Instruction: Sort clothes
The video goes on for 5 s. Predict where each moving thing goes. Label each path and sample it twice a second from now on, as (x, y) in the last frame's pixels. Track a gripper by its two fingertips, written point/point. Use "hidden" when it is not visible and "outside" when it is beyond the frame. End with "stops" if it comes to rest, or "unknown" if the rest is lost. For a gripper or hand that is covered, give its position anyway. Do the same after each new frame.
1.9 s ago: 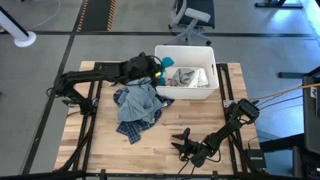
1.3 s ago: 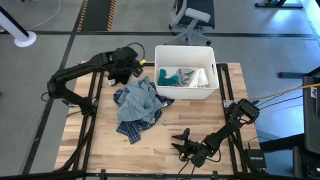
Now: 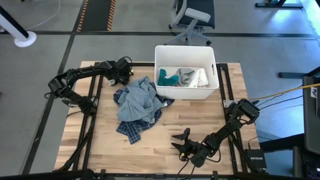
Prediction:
black shorts: (118, 76) (119, 76) (119, 76) (121, 75) (119, 81) (136, 100) (153, 116) (162, 126) (164, 129) (166, 132) (166, 132)
robot's left gripper: (115, 73)/(120, 77) (118, 73)/(120, 75) (119, 74)/(119, 75) (118, 71)/(119, 71) (117, 71)/(117, 71) (135, 90)/(135, 90) (158, 114)/(158, 114) (170, 129)/(170, 130) (166, 129)/(165, 134) (153, 132)/(152, 138) (156, 134)/(155, 140)
robot's right gripper: (172, 143)/(172, 136) (172, 143)/(172, 136) (172, 143)/(172, 136) (172, 142)/(173, 135) (172, 142)/(172, 135) (175, 146)/(175, 139) (184, 147)/(186, 139) (184, 150)/(185, 142) (182, 148)/(183, 140) (176, 148)/(175, 140) (175, 145)/(174, 138)

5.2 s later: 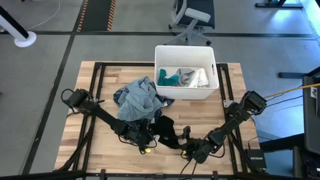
black shorts: (166, 132) (166, 132) (166, 132) (166, 132) (167, 135) (168, 134) (169, 137) (186, 147) (183, 148) (172, 136) (171, 122)
robot's left gripper: (156, 132)/(155, 138) (156, 131)/(155, 136) (156, 133)/(156, 133) (156, 133)/(156, 133) (156, 139)/(156, 140) (154, 129)/(154, 130) (154, 132)/(154, 133) (157, 141)/(156, 145) (157, 148)/(155, 153) (165, 150)/(163, 154) (173, 136)/(171, 141)
robot's right gripper: (175, 145)/(174, 138) (175, 146)/(174, 138) (177, 148)/(176, 140) (177, 144)/(176, 139) (180, 135)/(180, 134) (182, 130)/(182, 128) (185, 130)/(185, 129) (192, 144)/(192, 143) (189, 139)/(189, 138) (181, 127)/(181, 126) (175, 115)/(175, 114)

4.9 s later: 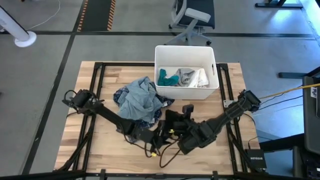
black shorts: (171, 123) (171, 120) (170, 118) (171, 118) (171, 119) (171, 119) (171, 119) (171, 119) (172, 122) (171, 130) (171, 133)
robot's left gripper: (172, 138)/(171, 143) (176, 137)/(174, 141) (175, 119)/(174, 123) (174, 121)/(174, 125) (173, 125)/(174, 130) (171, 128)/(172, 133) (172, 126)/(173, 131) (174, 124)/(175, 128) (173, 128)/(173, 128) (164, 139)/(164, 139) (157, 124)/(157, 125)
robot's right gripper: (176, 115)/(176, 114) (175, 115)/(175, 114) (175, 116)/(175, 115) (175, 116)/(175, 115) (175, 116)/(175, 115) (175, 116)/(175, 115) (175, 116)/(175, 115) (175, 116)/(175, 115) (175, 116)/(175, 115) (186, 120)/(186, 119) (191, 128)/(191, 128)

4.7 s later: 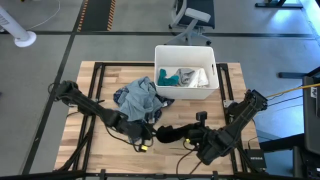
black shorts: (170, 134) (171, 133) (172, 132) (173, 130) (172, 134) (171, 137) (170, 141) (171, 142) stops
robot's left gripper: (161, 135)/(161, 135) (155, 121)/(155, 121) (159, 114)/(159, 114) (152, 141)/(152, 141) (150, 149)/(150, 151) (146, 149)/(144, 155) (158, 137)/(157, 142) (158, 131)/(157, 137) stops
robot's right gripper: (189, 125)/(189, 124) (191, 128)/(191, 127) (190, 119)/(190, 118) (188, 144)/(188, 143) (186, 159)/(185, 158) (194, 172)/(191, 164) (178, 149)/(178, 142) (181, 154)/(180, 146) (188, 159)/(186, 152) (191, 166)/(189, 159) (188, 161)/(185, 156)

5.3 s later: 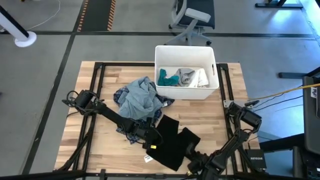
black shorts: (172, 143) (171, 143) (162, 138) (160, 138) (158, 137) (158, 136) (158, 135) stops
robot's left gripper: (157, 132)/(156, 137) (158, 132)/(157, 138) (158, 132)/(157, 138) (158, 132)/(157, 138) (153, 133)/(152, 138) (149, 134)/(148, 140) (155, 142)/(153, 148) (157, 135)/(155, 141) (147, 134)/(146, 139) (145, 137)/(144, 144) (147, 139)/(146, 145)
robot's right gripper: (185, 155)/(183, 151) (184, 152)/(183, 152) (167, 138)/(166, 138) (160, 135)/(159, 134) (157, 133)/(154, 127) (156, 127)/(153, 121) (156, 127)/(153, 121) (156, 128)/(153, 122) (156, 128)/(153, 122) (156, 129)/(153, 122) (159, 146)/(154, 139)

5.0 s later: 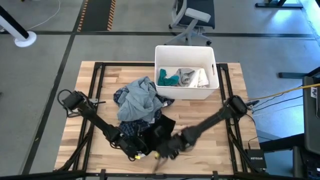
black shorts: (157, 134) (157, 134) (157, 134) (156, 133) (156, 133) (156, 133) (155, 132) (155, 132) (155, 131) (157, 125) (164, 105)
robot's right gripper: (159, 146)/(154, 139) (166, 154)/(161, 150) (162, 131)/(159, 126) (164, 138)/(161, 132) (161, 142)/(159, 136) (173, 117)/(172, 111) (170, 137)/(168, 131) (166, 141)/(163, 136) (161, 133)/(158, 128) (159, 125)/(159, 125) (167, 120)/(167, 119)

